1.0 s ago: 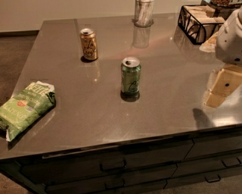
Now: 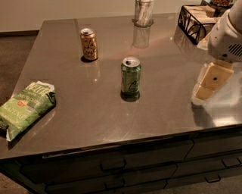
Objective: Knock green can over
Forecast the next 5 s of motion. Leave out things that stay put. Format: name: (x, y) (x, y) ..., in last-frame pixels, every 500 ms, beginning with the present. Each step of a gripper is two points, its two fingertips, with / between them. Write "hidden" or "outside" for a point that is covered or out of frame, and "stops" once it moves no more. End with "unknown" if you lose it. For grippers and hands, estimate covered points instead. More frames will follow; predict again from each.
green soda can: (131, 76) (131, 76) (131, 76) (131, 76) (131, 76) (130, 76) (129, 75) (133, 71) (138, 67) (140, 73) (143, 79)
robot gripper: (197, 102)/(199, 46) (180, 97)/(187, 49) (159, 95)/(170, 51) (138, 92)/(152, 52) (125, 90)/(141, 54) (121, 85)/(133, 60) (121, 79)/(128, 65) (125, 76)/(132, 62) (130, 72)/(135, 59) (134, 79)/(137, 65) (137, 87)/(140, 71)

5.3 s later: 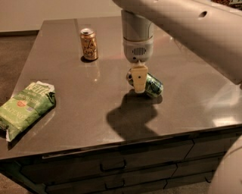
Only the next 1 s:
green soda can: (145, 83) (146, 86) (140, 93)
robot gripper: (140, 91)/(141, 75) (141, 96)/(142, 76) (143, 105)/(141, 71)

